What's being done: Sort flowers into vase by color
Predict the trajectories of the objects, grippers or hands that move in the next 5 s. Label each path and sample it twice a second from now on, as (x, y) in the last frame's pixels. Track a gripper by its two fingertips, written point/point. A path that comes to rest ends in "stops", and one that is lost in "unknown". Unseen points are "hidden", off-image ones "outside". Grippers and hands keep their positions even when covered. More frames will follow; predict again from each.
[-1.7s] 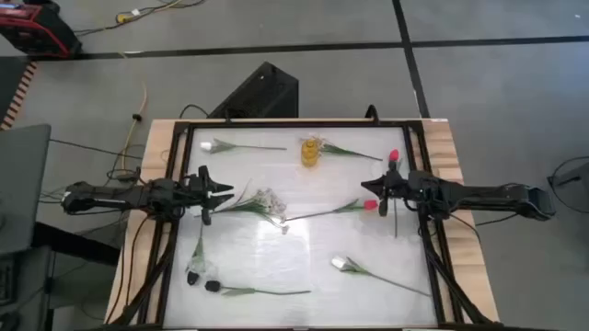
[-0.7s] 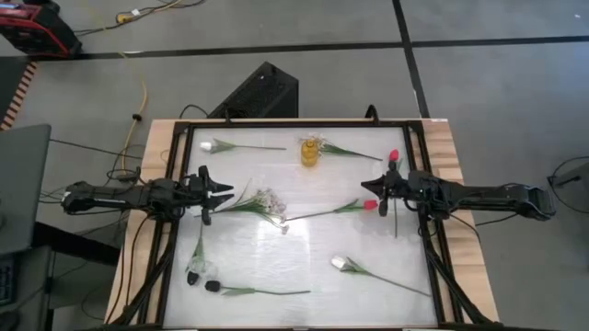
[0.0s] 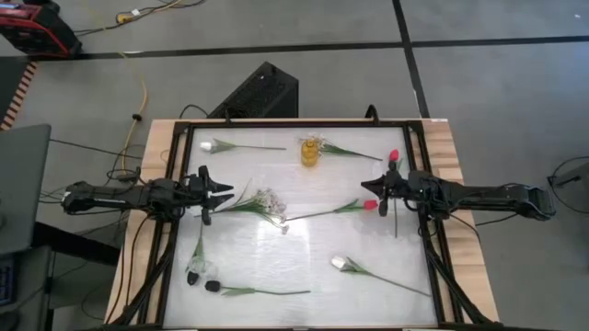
red tulip: (395, 188) (395, 188) (395, 188) (395, 188) (395, 188) (395, 188) (394, 188) (385, 181) (362, 142) (331, 99) (326, 102)
robot's right gripper: (361, 184)/(361, 183) (361, 184)/(361, 183) (361, 184)/(361, 183) (361, 172)/(361, 171) (375, 169)/(376, 168) (387, 178)/(395, 176) (389, 189)/(399, 187) (388, 188)/(388, 188) (359, 150)/(360, 150) (323, 110)/(323, 110) (320, 107)/(320, 107)

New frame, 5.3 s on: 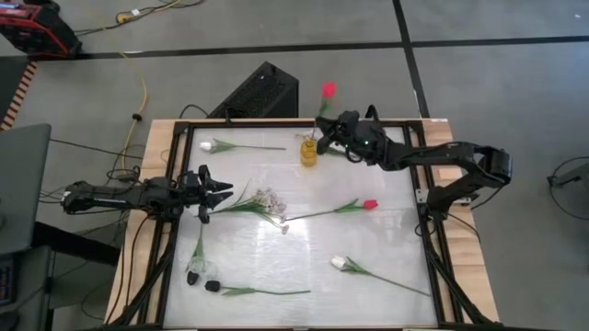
red tulip: (321, 114) (317, 135) (317, 141) stops
red tulip: (337, 211) (337, 211) (337, 211) (337, 211) (337, 211) (337, 211) (337, 211) (344, 215) (332, 212) (313, 211) (300, 211)
robot's left gripper: (233, 187)/(233, 193) (233, 187)/(233, 193) (233, 188)/(234, 194) (233, 188)/(234, 194) (237, 194)/(236, 201) (268, 206)/(268, 213) (287, 218)/(286, 225) (292, 213)/(291, 220) (293, 216)/(293, 223) (290, 220)/(289, 230) (285, 222)/(285, 232)
robot's right gripper: (315, 119)/(317, 117) (312, 146)/(318, 140) (334, 174)/(341, 165) (335, 204)/(341, 193) (329, 213)/(332, 201) (326, 215)/(328, 203) (323, 219)/(325, 208) (330, 217)/(330, 216) (317, 218)/(317, 218) (300, 219)/(300, 219) (283, 225)/(283, 225)

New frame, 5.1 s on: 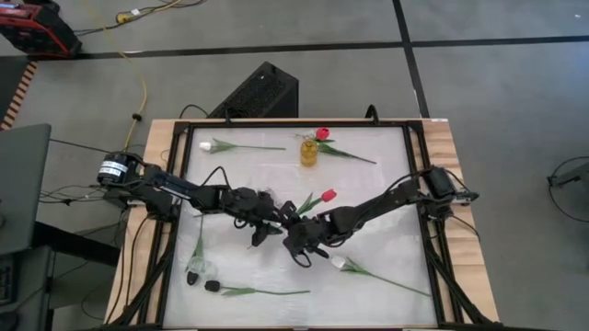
red tulip: (298, 211) (300, 216) (302, 221) (304, 210) (306, 188) (307, 166) (297, 182) (294, 200) (292, 204) (293, 204) (302, 186)
robot's left gripper: (283, 223)/(283, 233) (281, 231)/(280, 236) (280, 233)/(280, 233) (282, 228)/(282, 228) (292, 210)/(292, 211) (279, 185)/(279, 185) (269, 198)/(269, 198) (268, 210)/(268, 210) (268, 211)/(268, 211) (268, 211)/(267, 219) (266, 195)/(266, 211)
robot's right gripper: (283, 225)/(283, 224) (283, 224)/(283, 224) (283, 228)/(282, 226) (291, 231)/(286, 222) (306, 251)/(303, 239) (307, 248)/(306, 240) (279, 223)/(279, 214) (274, 212)/(274, 203) (267, 211)/(266, 206) (270, 212)/(270, 212) (312, 175)/(312, 175)

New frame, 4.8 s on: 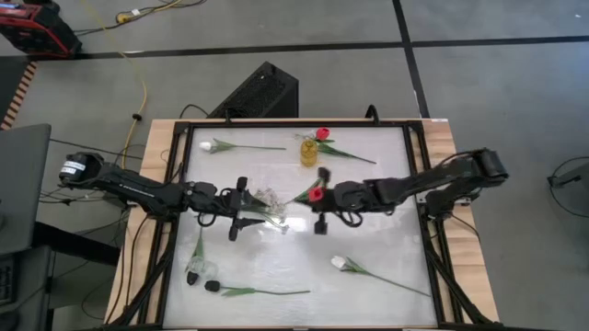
red tulip: (297, 200) (309, 164) (317, 142) (319, 139) (316, 136) (309, 135) (305, 138) stops
robot's left gripper: (268, 205)/(266, 220) (265, 191)/(265, 206) (264, 193)/(264, 208) (264, 193)/(264, 208) (264, 194)/(264, 209) (264, 196)/(264, 212) (264, 196)/(264, 212) (264, 197)/(263, 212) (263, 198)/(263, 212) (253, 208)/(252, 222) (254, 206)/(253, 221)
robot's right gripper: (295, 200)/(295, 200) (312, 153)/(312, 153) (317, 138)/(317, 138) (316, 136)/(316, 136) (316, 136)/(316, 136) (307, 137)/(307, 137) (310, 139)/(312, 136) (317, 143)/(323, 131) (330, 157)/(334, 143) (343, 199)/(345, 184) (317, 253)/(316, 236)

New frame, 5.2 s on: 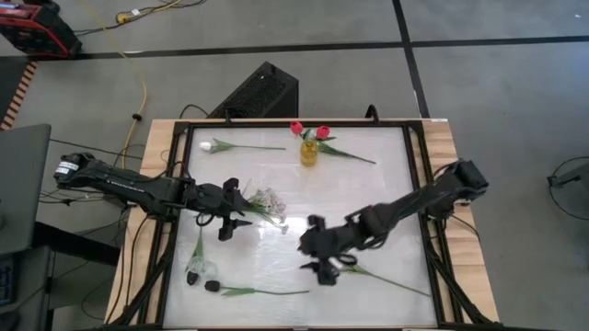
black tulip: (250, 290) (250, 290) (250, 290) (255, 288) (274, 274) (283, 238) (277, 223) (271, 208) (268, 202) (269, 195) (264, 144)
robot's left gripper: (254, 207)/(253, 222) (255, 208)/(254, 223) (255, 208)/(254, 223) (256, 205)/(255, 220) (257, 204)/(256, 219) (262, 191)/(263, 207) (285, 202)/(284, 218) (285, 204)/(282, 221) (284, 202)/(284, 210) (285, 199)/(285, 199) (281, 148)/(281, 148)
robot's right gripper: (300, 268)/(298, 250) (262, 289)/(261, 272) (258, 299)/(258, 282) (269, 287)/(269, 285) (288, 268)/(288, 268) (298, 241)/(298, 241) (278, 207)/(278, 207) (274, 204)/(274, 204) (274, 201)/(274, 201) (274, 205)/(275, 195) (305, 217)/(307, 200)

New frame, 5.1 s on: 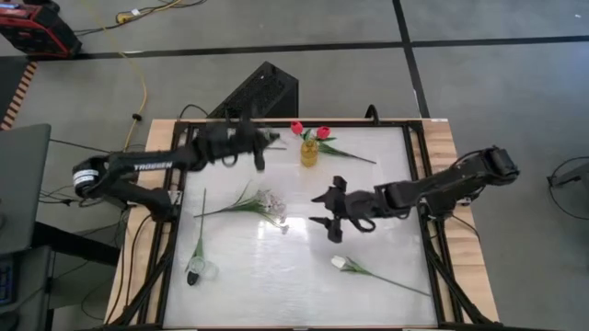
black tulip: (263, 131) (286, 101) (296, 105) (294, 101) (296, 103) (299, 112) (304, 117) stops
robot's left gripper: (279, 133)/(279, 133) (300, 107)/(300, 107) (307, 114)/(307, 114) (304, 112)/(304, 112) (304, 117)/(304, 117) (306, 124)/(306, 125) (302, 131)/(304, 138) (276, 126)/(280, 135) (237, 133)/(241, 142) (234, 148)/(236, 157) (214, 170)/(218, 176)
robot's right gripper: (309, 218)/(312, 201) (314, 229)/(316, 211) (318, 236)/(320, 218) (318, 232)/(320, 213) (317, 230)/(320, 212) (317, 231)/(320, 213) (317, 231)/(319, 213) (317, 226)/(320, 208) (317, 224)/(320, 206) (307, 228)/(310, 211) (301, 236)/(303, 219)

